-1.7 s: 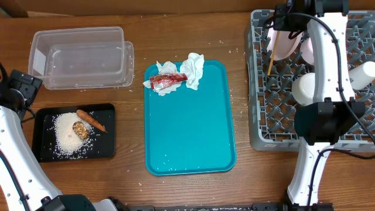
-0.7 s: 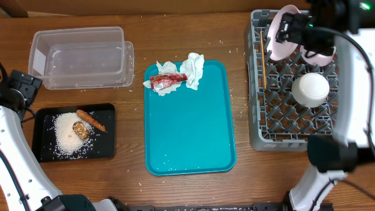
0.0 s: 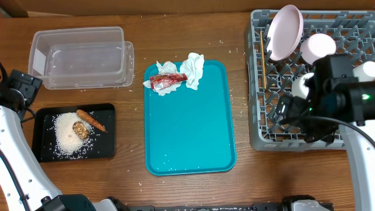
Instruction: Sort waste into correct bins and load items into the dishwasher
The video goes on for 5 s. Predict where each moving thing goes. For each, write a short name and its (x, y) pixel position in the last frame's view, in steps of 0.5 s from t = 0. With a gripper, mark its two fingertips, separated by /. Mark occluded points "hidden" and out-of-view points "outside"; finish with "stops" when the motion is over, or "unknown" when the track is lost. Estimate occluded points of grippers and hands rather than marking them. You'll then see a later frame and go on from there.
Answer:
robot's left gripper: (17, 119)/(32, 87) (17, 119)/(32, 87) (17, 119)/(32, 87) (17, 119)/(32, 87) (17, 119)/(32, 87) (17, 119)/(32, 87) (17, 119)/(32, 87) (17, 119)/(32, 87) (17, 119)/(32, 87) (50, 118)/(60, 85) (131, 77)/(159, 67)
robot's right gripper: (274, 117)/(308, 129) (270, 123)/(302, 136) (267, 108)/(298, 120) (264, 100)/(292, 104) (263, 113)/(290, 110) (267, 118)/(295, 115) (269, 119)/(299, 116) stops

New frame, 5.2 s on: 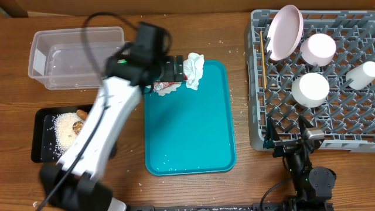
red snack wrapper: (168, 80) (168, 80) (168, 80) (168, 80) (172, 81) (173, 75) (142, 39) (98, 57) hidden (89, 63) (89, 63)
robot's left gripper: (147, 68)/(178, 67) (153, 70)/(175, 86) (148, 62)/(164, 80) (155, 71)/(168, 86) (163, 78)/(167, 83) (164, 79)/(164, 79) (140, 51)/(140, 51) (68, 53)/(93, 37) (123, 51)/(144, 46) (158, 62)/(181, 72) (156, 81)/(174, 89)

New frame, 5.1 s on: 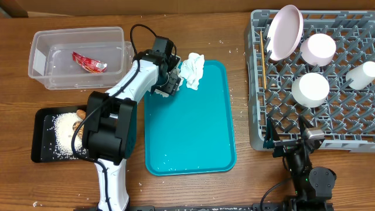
crumpled white napkin: (166, 80) (156, 44) (139, 31) (112, 50) (90, 66) stops
crumpled white napkin: (192, 70) (192, 70) (192, 70) (192, 70) (192, 70) (192, 70) (192, 70) (193, 71) (191, 60) (139, 60) (87, 60)
robot's left gripper: (158, 82)/(174, 89) (165, 78)/(165, 78) (110, 30)/(111, 30) (85, 49)/(113, 39) (173, 42)/(198, 50) (186, 62)/(205, 70) (185, 67)/(198, 73) (186, 74)/(194, 77) (182, 61)/(183, 62) (92, 30)/(92, 30) (72, 60)/(99, 46)

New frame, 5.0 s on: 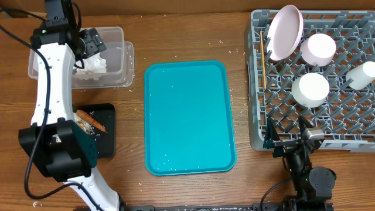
robot's left gripper: (72, 60)/(99, 46) (66, 81)/(97, 64) (88, 123)/(115, 103) (93, 130)/(119, 111) (113, 104)/(144, 108) (115, 116)/(146, 122) (109, 122)/(140, 126) stops

